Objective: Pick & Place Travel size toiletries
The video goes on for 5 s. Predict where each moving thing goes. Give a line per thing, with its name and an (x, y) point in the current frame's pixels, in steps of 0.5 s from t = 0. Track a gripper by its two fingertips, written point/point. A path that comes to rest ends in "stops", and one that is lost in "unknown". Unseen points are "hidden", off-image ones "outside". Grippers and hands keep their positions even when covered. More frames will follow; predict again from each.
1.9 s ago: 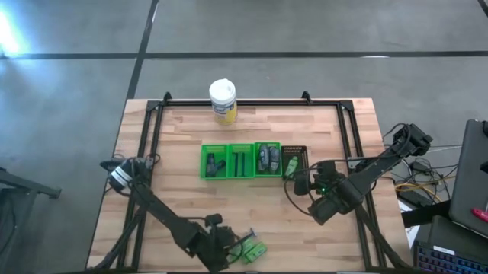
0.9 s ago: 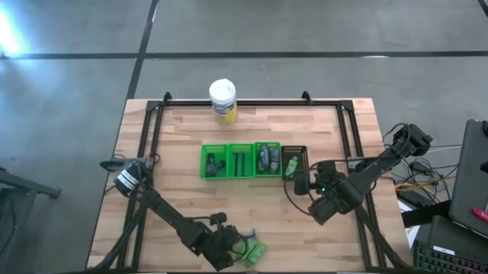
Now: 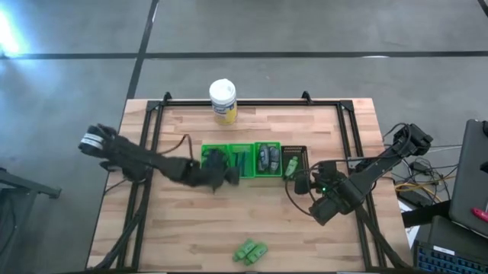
robot's left gripper: (238, 169)/(238, 169) (239, 162)/(240, 162) (237, 164)/(243, 164) (235, 200)/(236, 208) (219, 214)/(218, 223) (210, 222)/(210, 231) (208, 220)/(209, 229) (209, 219)/(209, 228) (209, 217)/(210, 226) stops
robot's right gripper: (299, 174)/(312, 173) (299, 174)/(311, 173) (299, 174)/(312, 172) (296, 186)/(311, 182) (269, 250)/(274, 236) outside/(257, 256) (268, 272)/(261, 259) (265, 255)/(259, 243) stops

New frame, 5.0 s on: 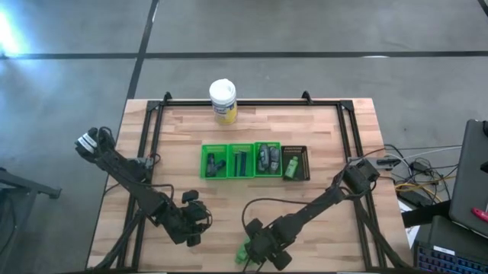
small green bottle: hidden (254, 253) (273, 212) (291, 170) (296, 163) stops
robot's left gripper: (210, 215)/(211, 224) (210, 215)/(211, 224) (212, 213)/(213, 222) (214, 212)/(214, 220) (214, 210)/(215, 218) (214, 209)/(215, 218) (215, 211)/(215, 220) (220, 212)/(221, 221) (230, 227)/(233, 240) (239, 239)/(245, 252) (238, 242)/(246, 253)
robot's right gripper: (265, 255)/(258, 246) (269, 258)/(266, 250) (279, 229)/(283, 222) (294, 174)/(300, 174) (294, 169)/(302, 169) (290, 169)/(300, 169) (274, 233)/(276, 221) (284, 220)/(287, 210) (308, 204)/(309, 190) (315, 199)/(316, 183) (316, 196)/(316, 181)

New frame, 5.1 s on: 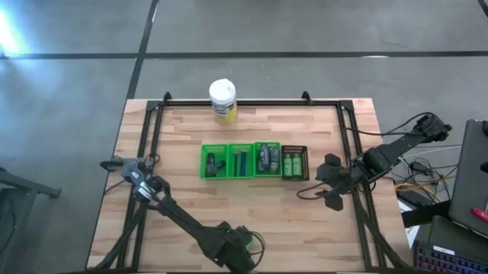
small green bottle: (244, 250) (246, 248) (252, 237) (261, 222) (267, 197) (273, 185) (279, 174) (284, 164) (287, 163) (291, 162) hidden
robot's left gripper: (239, 241)/(246, 252) (241, 240)/(244, 248) (248, 231)/(251, 239) (257, 217)/(259, 225) (262, 185)/(263, 193) (273, 169)/(275, 177) (277, 163)/(279, 171) (276, 163)/(279, 171) (258, 161)/(262, 174) (244, 164)/(249, 175) (214, 158)/(222, 167)
robot's right gripper: (316, 195)/(316, 180) (317, 197)/(316, 185) (325, 205)/(321, 195) (313, 214)/(308, 204) (295, 198)/(295, 189) (284, 179)/(286, 173) (278, 177)/(280, 171) (279, 175)/(280, 172) (298, 160)/(301, 157) (302, 157)/(305, 153) (297, 158)/(301, 153)

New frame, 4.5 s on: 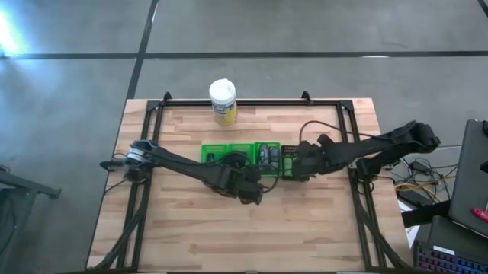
robot's left gripper: (244, 164)/(249, 175) (214, 158)/(222, 167) (201, 155)/(208, 163) (217, 165)/(222, 174) (229, 114)/(233, 121) (173, 48)/(181, 49) (173, 50)/(184, 58) (118, 64)/(132, 71) (150, 88)/(158, 95) (155, 106)/(165, 109) (154, 114)/(164, 117)
robot's right gripper: (302, 157)/(305, 153) (297, 158)/(301, 153) (291, 172)/(298, 162) (283, 178)/(286, 165) (260, 151)/(263, 143) (269, 89)/(275, 82) (259, 69)/(266, 59) (253, 73)/(260, 63) (252, 73)/(258, 65) (250, 77)/(255, 70) (249, 80)/(255, 72)

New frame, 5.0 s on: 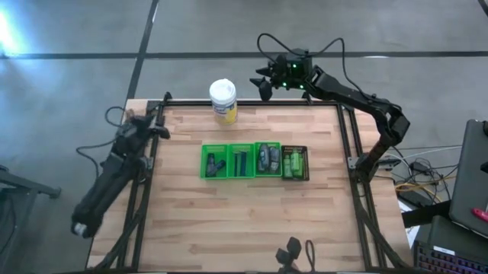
robot's left gripper: (154, 114)/(164, 117) (125, 105)/(136, 103) stops
robot's right gripper: (249, 80)/(255, 72) (250, 80)/(257, 71) (249, 81)/(257, 70) (248, 81)/(258, 70) (270, 74)/(279, 62) (323, 78)/(333, 70) (348, 92)/(358, 85) (355, 95)/(368, 91) (358, 99)/(372, 100) (353, 101)/(370, 100) (353, 100)/(370, 101)

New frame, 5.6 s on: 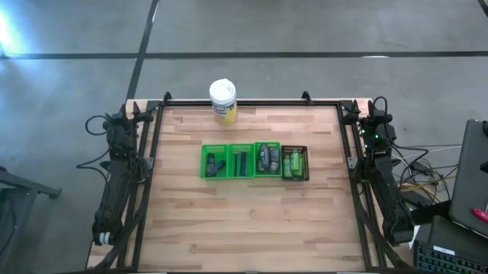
robot's left gripper: (125, 105)/(136, 102) (129, 105)/(139, 104) (136, 106)/(147, 106) stops

